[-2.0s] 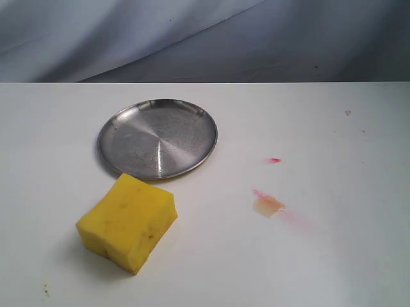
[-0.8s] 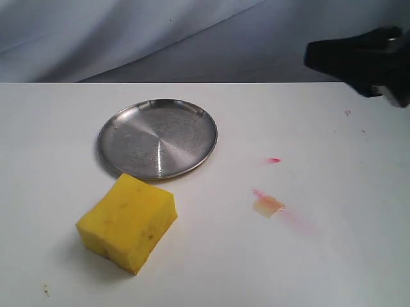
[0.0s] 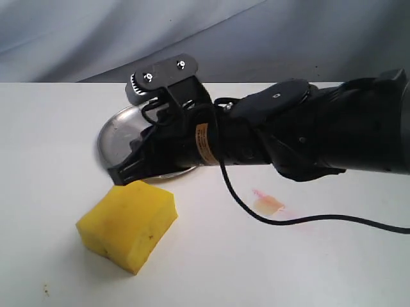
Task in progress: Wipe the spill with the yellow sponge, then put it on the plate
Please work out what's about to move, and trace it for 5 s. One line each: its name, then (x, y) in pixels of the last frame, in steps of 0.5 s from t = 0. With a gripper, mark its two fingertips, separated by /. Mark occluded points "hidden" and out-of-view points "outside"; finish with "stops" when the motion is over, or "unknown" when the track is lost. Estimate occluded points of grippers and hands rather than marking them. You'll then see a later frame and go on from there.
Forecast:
yellow sponge: (127, 223) (127, 223) (127, 223) (127, 223) (128, 226) (154, 222) (215, 208) (257, 183) (278, 173) (236, 204) (219, 217)
robot's right gripper: (132, 148)/(132, 148) (252, 99)/(252, 99) (134, 188)/(148, 179) (122, 220)/(154, 194) (132, 222)/(148, 209) (139, 204)/(147, 197) (223, 204)/(229, 198) (269, 187)/(275, 183) (312, 155)/(318, 153) (219, 227)/(224, 222) (293, 169)/(298, 167)

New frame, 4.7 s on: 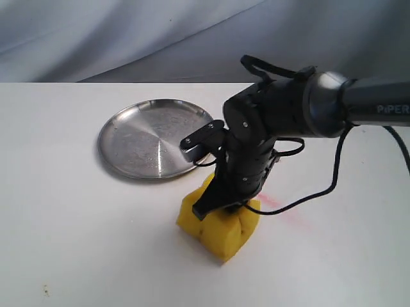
yellow sponge: (219, 217) (219, 217) (220, 217) (239, 212) (286, 197) (271, 203) (171, 207) (121, 108) (158, 127) (168, 132) (168, 132)
robot's right gripper: (228, 209)/(233, 205) (329, 165)/(334, 163) (260, 192)/(265, 189) (233, 208)/(238, 205) (310, 177)/(316, 175) (273, 205)/(278, 202) (168, 207)/(174, 205) (136, 108)/(141, 107) (151, 119)/(182, 114) (201, 91)/(204, 90) (232, 162)/(235, 161)

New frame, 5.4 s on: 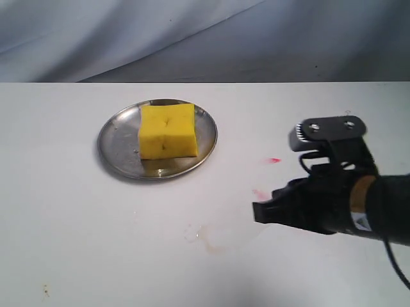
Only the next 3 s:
robot's right gripper: (274, 198)/(276, 197) (390, 201)/(392, 201) outside outside stops

